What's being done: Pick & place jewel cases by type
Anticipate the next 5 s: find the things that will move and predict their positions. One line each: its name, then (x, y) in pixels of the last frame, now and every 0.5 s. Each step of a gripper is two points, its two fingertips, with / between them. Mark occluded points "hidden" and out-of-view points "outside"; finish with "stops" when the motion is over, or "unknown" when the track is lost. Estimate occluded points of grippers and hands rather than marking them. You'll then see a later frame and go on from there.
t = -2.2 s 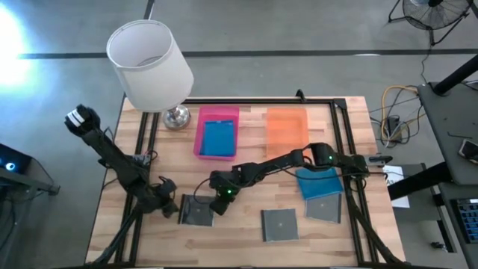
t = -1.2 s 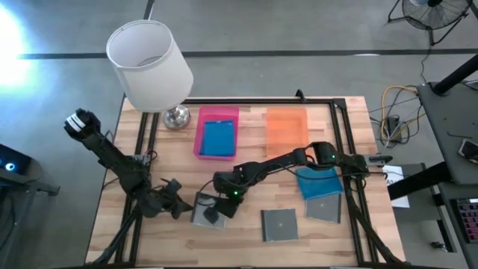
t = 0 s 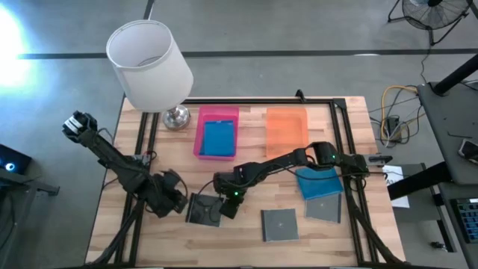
dark grey CD jewel case: (205, 210) (205, 210) (205, 210) (208, 210) (211, 210) (216, 211) (221, 212) (223, 212) (225, 211) (222, 209) (220, 210)
robot's left gripper: (181, 195)/(184, 197) (184, 206)/(185, 210) (186, 208)/(187, 210) (192, 209)/(192, 211) (195, 207)/(195, 209) (209, 210)/(209, 213) (211, 207)/(211, 209) (213, 207)/(215, 211) (210, 203)/(213, 203) (208, 199)/(212, 198) (210, 197)/(214, 196)

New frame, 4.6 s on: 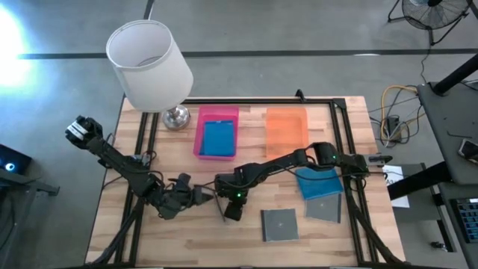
dark grey CD jewel case: (221, 208) (220, 211) (219, 214) (217, 218) (211, 216) (210, 209) (228, 175) (254, 151) (279, 141) (287, 137) (286, 137)
robot's left gripper: (208, 198)/(213, 197) (210, 198)/(214, 196) (209, 207)/(213, 206) (207, 211)/(210, 211) (203, 214)/(203, 214) (198, 203)/(199, 203) (220, 170)/(220, 170) (240, 137)/(241, 137) (271, 129)/(272, 129) (283, 132)/(284, 132) (277, 131)/(279, 132)
robot's right gripper: (233, 213)/(233, 213) (233, 213)/(233, 213) (232, 212)/(232, 212) (232, 212)/(232, 212) (234, 202)/(234, 202) (250, 184)/(250, 184) (273, 170)/(273, 170) (282, 159)/(282, 159) (283, 156)/(283, 156) stops

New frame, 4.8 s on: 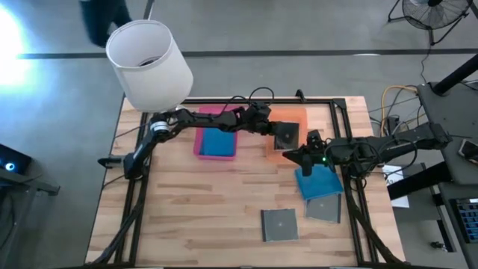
dark grey CD jewel case: (280, 225) (280, 225) (280, 225) (280, 225) (271, 222) (262, 219) (237, 206) (234, 203) (234, 204) (238, 206) (241, 207)
robot's left gripper: (279, 130)/(280, 130) (270, 130)/(275, 131) (269, 133)/(274, 136) (259, 165)/(263, 170) (253, 184)/(256, 191) (234, 194)/(237, 201) (227, 202)/(231, 206) (204, 195)/(208, 195) (214, 197)/(219, 198) (217, 203)/(222, 204) (227, 203)/(231, 204)
robot's right gripper: (283, 154)/(283, 154) (283, 153)/(283, 153) (286, 156)/(286, 156) (292, 197)/(292, 197) (298, 230)/(298, 230) (292, 231)/(292, 230) (263, 221)/(263, 221) (255, 212)/(255, 212) stops

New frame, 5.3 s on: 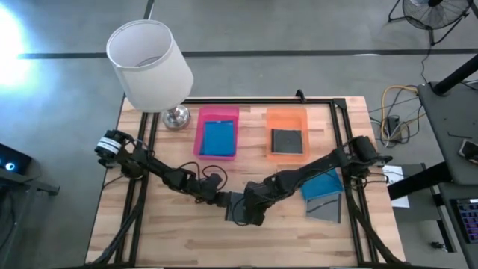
dark grey CD jewel case: (243, 208) (243, 209) (243, 211) (243, 214) (245, 216) (244, 216) (244, 210) (255, 185) (267, 160) (281, 139) (286, 135)
robot's left gripper: (226, 203)/(230, 204) (223, 204)/(227, 205) (226, 205)/(230, 206) (228, 209)/(232, 211) (235, 213)/(237, 214) (234, 213)/(237, 215) (233, 212)/(233, 212) (234, 209)/(234, 209) (258, 170)/(258, 170) (271, 133)/(272, 133) (281, 132)/(282, 132)
robot's right gripper: (254, 208)/(254, 208) (262, 214)/(262, 214) (261, 215)/(261, 215) (263, 215)/(263, 215) (263, 216)/(263, 216) (261, 216)/(261, 216) (261, 216)/(261, 216) (275, 210)/(275, 210) (291, 218)/(291, 218) (295, 219)/(295, 219) (297, 215)/(297, 215)

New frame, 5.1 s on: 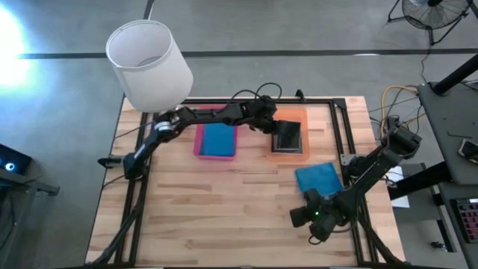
grey CD jewel case: (323, 206) (323, 206) (323, 206) (323, 206) (314, 214) (290, 224) (285, 226) stops
blue plastic disc case: (319, 181) (319, 181) (319, 181) (319, 180) (309, 186) (278, 200) (272, 202) stops
robot's left gripper: (281, 131)/(283, 131) (271, 127)/(277, 129) (270, 126)/(275, 132) (264, 150)/(269, 158) (259, 157)/(265, 165) (221, 162)/(228, 170) (218, 192)/(221, 198) (217, 199)/(222, 203) (231, 203)/(237, 206) (238, 209)/(244, 212) (245, 211)/(251, 214)
robot's right gripper: (297, 214)/(297, 214) (296, 210)/(296, 210) (295, 204)/(295, 204) (312, 188)/(312, 188) (302, 190)/(302, 190) (255, 207)/(255, 207) (269, 206)/(270, 205) (291, 208)/(298, 203) (296, 201)/(303, 198) (291, 205)/(297, 203) (282, 207)/(288, 205)

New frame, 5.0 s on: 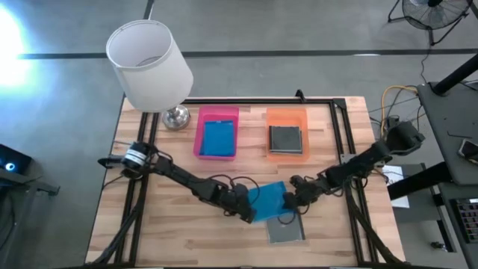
blue plastic disc case: (270, 202) (265, 197) (260, 192) (242, 165) (226, 141) (222, 130) (222, 131) (227, 156) stops
blue plastic disc case: (218, 138) (218, 138) (218, 138) (218, 138) (218, 137) (218, 131) (221, 132) (228, 155) stops
pink plastic tray: (217, 133) (217, 133) (217, 133) (217, 133) (217, 132) (217, 126) (220, 127) (229, 150) stops
robot's left gripper: (245, 211)/(251, 214) (247, 208)/(253, 212) (234, 197)/(241, 201) (210, 179)/(216, 182) (198, 166)/(203, 169) (201, 167)/(206, 170) (201, 166)/(206, 168) (200, 168)/(206, 171) (199, 173)/(204, 177) stops
robot's right gripper: (282, 207)/(288, 205) (268, 204)/(272, 203) (268, 202)/(269, 201) (248, 166)/(248, 166) (234, 142)/(234, 142) (230, 116)/(230, 116) (234, 131)/(234, 131) (236, 154)/(236, 154) (234, 147)/(235, 146) (243, 136)/(246, 131) (256, 142)/(259, 136)

